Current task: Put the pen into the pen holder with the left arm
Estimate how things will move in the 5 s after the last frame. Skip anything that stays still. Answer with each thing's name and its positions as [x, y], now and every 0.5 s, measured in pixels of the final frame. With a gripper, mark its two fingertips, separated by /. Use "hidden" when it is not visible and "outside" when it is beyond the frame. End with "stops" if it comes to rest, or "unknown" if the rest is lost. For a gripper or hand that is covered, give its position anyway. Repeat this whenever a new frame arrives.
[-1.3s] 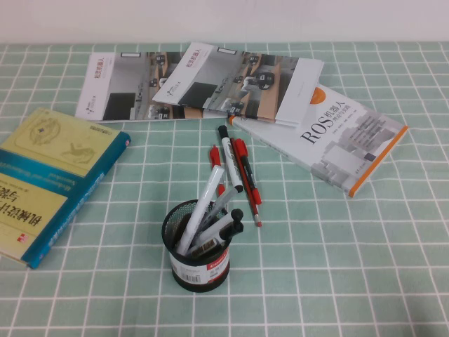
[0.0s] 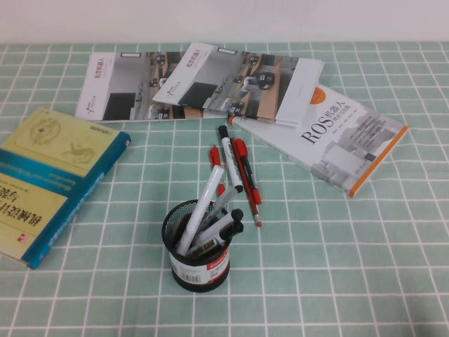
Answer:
red pen: [219, 178] [219, 178] [219, 178] [219, 178] [219, 178] [219, 178] [219, 178] [214, 174] [210, 170] [205, 122] [190, 65]
robot's left gripper: outside outside outside [84, 177]/[84, 177] [178, 114]/[178, 114] [213, 142]/[213, 142] [200, 152]/[223, 152] [203, 167]/[226, 168] [207, 170]/[215, 171] [206, 123]/[211, 123] [199, 15]/[206, 16]

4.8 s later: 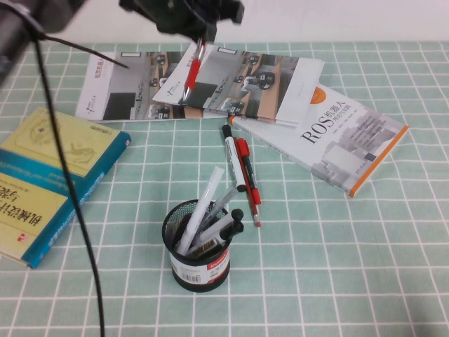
red pen: [199, 53] [178, 83] [157, 169] [189, 190] [205, 207] [198, 218] [194, 224] stops
robot's left gripper: [203, 33]/[209, 34] [176, 62]/[183, 63] [152, 156]/[159, 159] [201, 172]/[207, 177] [202, 192]/[208, 197] [196, 202]/[203, 207] [172, 181]/[199, 198] [103, 185]/[103, 185] [111, 228]/[111, 228] outside outside

